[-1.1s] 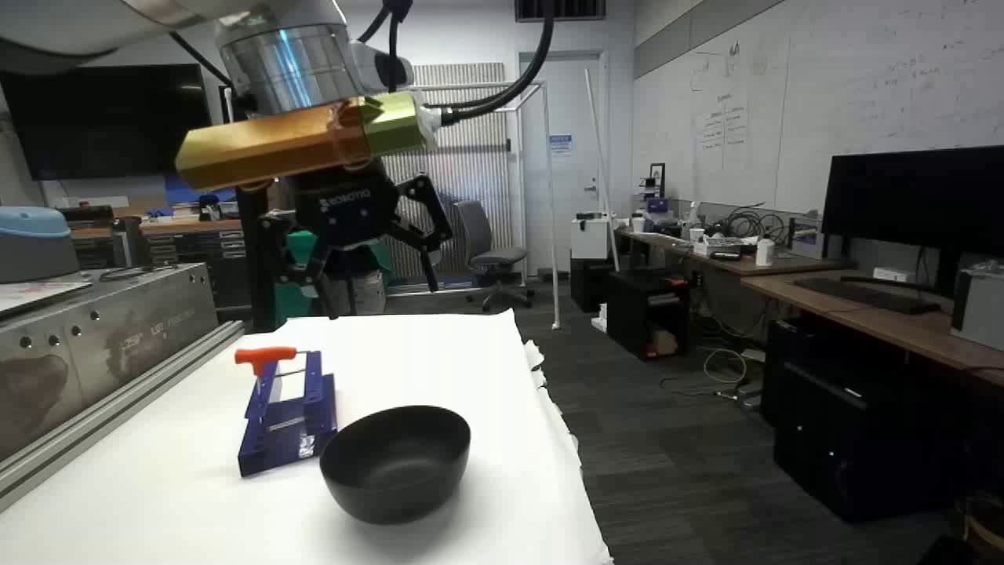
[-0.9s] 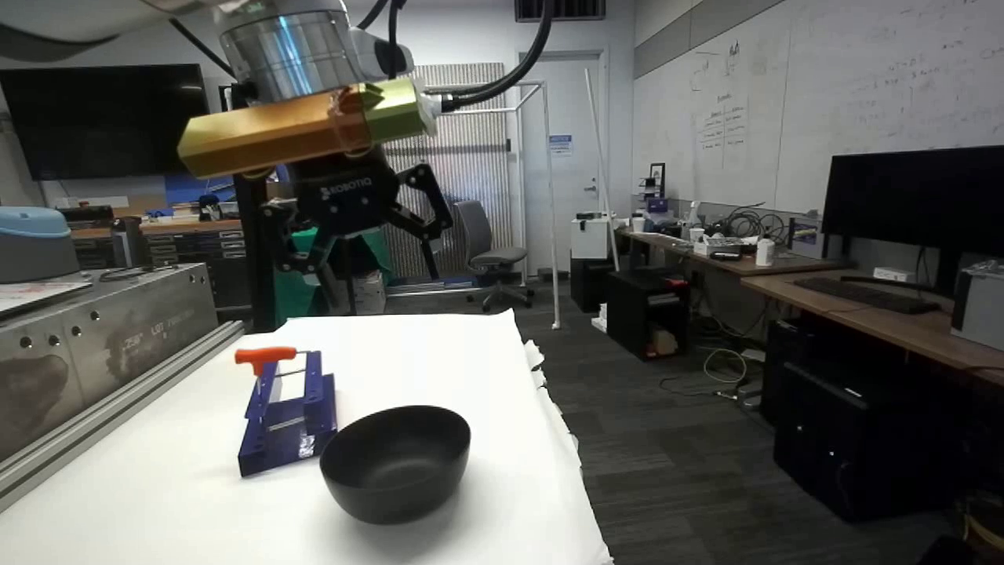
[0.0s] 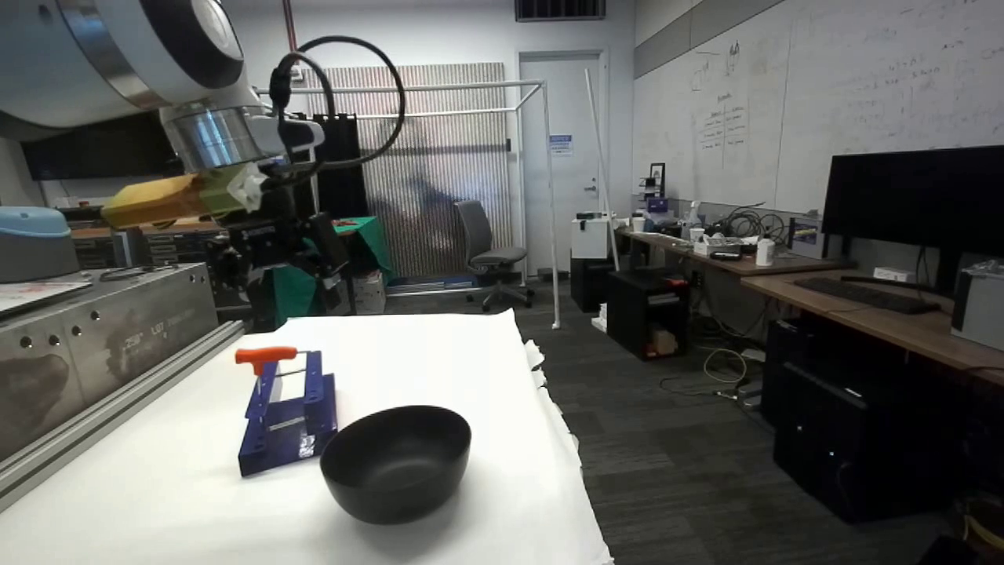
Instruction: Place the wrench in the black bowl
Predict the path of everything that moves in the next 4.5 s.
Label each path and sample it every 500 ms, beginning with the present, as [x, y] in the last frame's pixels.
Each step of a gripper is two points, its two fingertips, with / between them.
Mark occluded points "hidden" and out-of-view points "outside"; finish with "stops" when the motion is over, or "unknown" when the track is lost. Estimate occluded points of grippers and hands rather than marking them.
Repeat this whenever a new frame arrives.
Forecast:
orange T-handle wrench: [265, 374] [265, 374] [265, 374] [265, 374] [266, 368] [276, 315] [298, 293] [345, 370] [376, 414] [389, 428]
gripper: [333, 308]/[270, 317] [297, 339]/[262, 340] [268, 353]/[246, 344] [275, 373]/[263, 366] [269, 371]/[265, 368] [266, 309]/[262, 308] [306, 280]/[301, 285] [354, 375]/[349, 380] [380, 397]/[369, 410] [380, 363]/[348, 377]

